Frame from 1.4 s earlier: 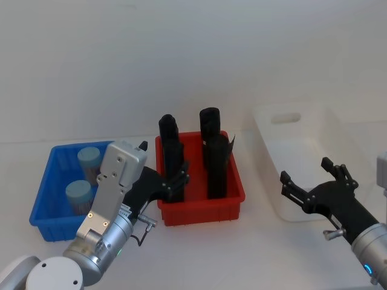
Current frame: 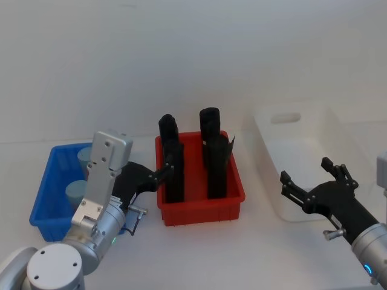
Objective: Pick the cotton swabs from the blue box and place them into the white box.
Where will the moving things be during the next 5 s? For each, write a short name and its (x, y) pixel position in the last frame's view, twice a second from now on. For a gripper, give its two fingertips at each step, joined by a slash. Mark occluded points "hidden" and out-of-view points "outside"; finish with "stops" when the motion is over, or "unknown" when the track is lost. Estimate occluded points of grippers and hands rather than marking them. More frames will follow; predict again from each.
cotton swab jar with blue lid: (80, 198) hidden hidden (80, 198) (80, 198) (80, 198) (82, 194) (87, 184) (106, 162) (134, 144) (168, 138)
robot's left gripper: (128, 146)/(167, 159) (101, 154)/(139, 162) (79, 169)/(117, 174) (67, 181)/(104, 184) (62, 185)/(99, 187) (61, 188)/(97, 189) (66, 190)/(90, 190) (71, 175)/(95, 178) (93, 146)/(117, 152) (121, 126)/(144, 135) (159, 117)/(180, 129)

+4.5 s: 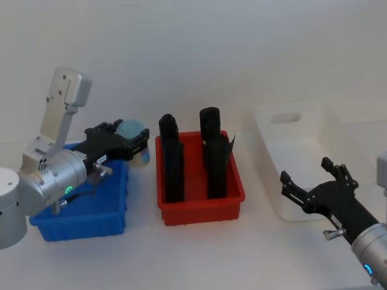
cotton swab jar with blue lid: (134, 144) (168, 138) (177, 138) (185, 137) (191, 137) (191, 137) (191, 137) (191, 137) (191, 137) (190, 137) (199, 133)
robot's left gripper: (121, 126)/(144, 135) (159, 117)/(180, 129) (175, 115)/(195, 128) (180, 114)/(200, 128) (182, 115)/(202, 128) (182, 114)/(202, 128) (182, 114)/(202, 128) (182, 114)/(202, 128) (182, 114)/(202, 128) (182, 114)/(202, 128) (177, 111)/(206, 132)
robot's right gripper: (283, 175)/(322, 161) (283, 175)/(322, 161) (281, 176)/(320, 161) (256, 180)/(293, 160) (226, 180)/(259, 153) (209, 172)/(242, 145) (195, 168)/(226, 141) (183, 161)/(213, 135) (170, 158)/(198, 133) (170, 152)/(189, 136) (171, 151)/(190, 134)

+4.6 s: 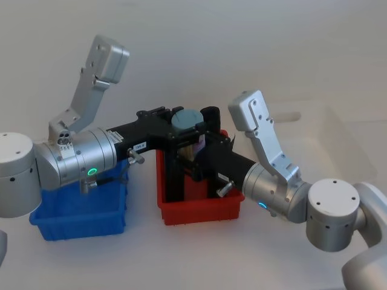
cotton swab jar with blue lid: (190, 137) (202, 133) (213, 129) (265, 123) (309, 124) (330, 136) (330, 162) (331, 193) (333, 193) stops
robot's left gripper: (182, 114)/(202, 128) (177, 111)/(206, 132) (177, 111)/(206, 132) (177, 111)/(206, 132) (177, 111)/(206, 132) (177, 111)/(206, 132) (177, 111)/(206, 132) (177, 111)/(206, 132) (177, 111)/(206, 132) (177, 111)/(206, 132) (173, 117)/(204, 138)
robot's right gripper: (170, 152)/(189, 136) (172, 150)/(191, 134) (194, 141)/(214, 127) (245, 130)/(267, 120) (292, 130)/(315, 124) (311, 145)/(334, 141) (307, 151)/(335, 147) (303, 150)/(339, 144) (304, 136)/(341, 130) (305, 130)/(342, 123) (302, 138)/(340, 130)

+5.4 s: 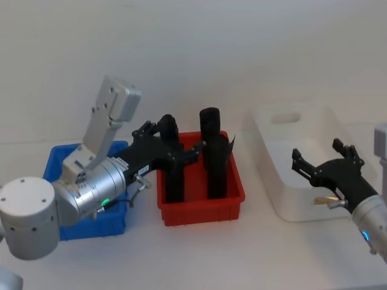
robot's left gripper: (165, 126)/(198, 147) (155, 135)/(191, 156) (146, 145)/(185, 164) stops
robot's right gripper: (295, 153)/(333, 142) (285, 172)/(324, 158) (283, 175)/(322, 161) (283, 175)/(322, 161) (278, 176)/(316, 161) (261, 170)/(296, 153) (240, 161)/(272, 143) (227, 155)/(256, 136) (216, 156)/(242, 137) (207, 158)/(232, 140) (202, 157)/(222, 141)

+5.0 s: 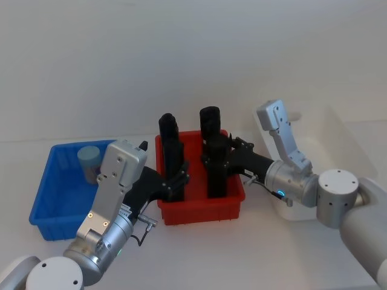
black roll of garbage bags: (218, 167) (218, 165) (221, 146) (249, 130) (277, 114) (295, 113) (298, 137) (300, 161) (302, 175) stops
robot's right gripper: (202, 157)/(222, 141) (204, 151)/(217, 141) (209, 131)/(222, 122) (225, 104)/(241, 95) (259, 86)/(277, 80) (301, 88)/(321, 83) (313, 105)/(333, 100) (305, 118)/(333, 112) (301, 121)/(338, 112) (302, 118)/(340, 109) (302, 118)/(340, 109)

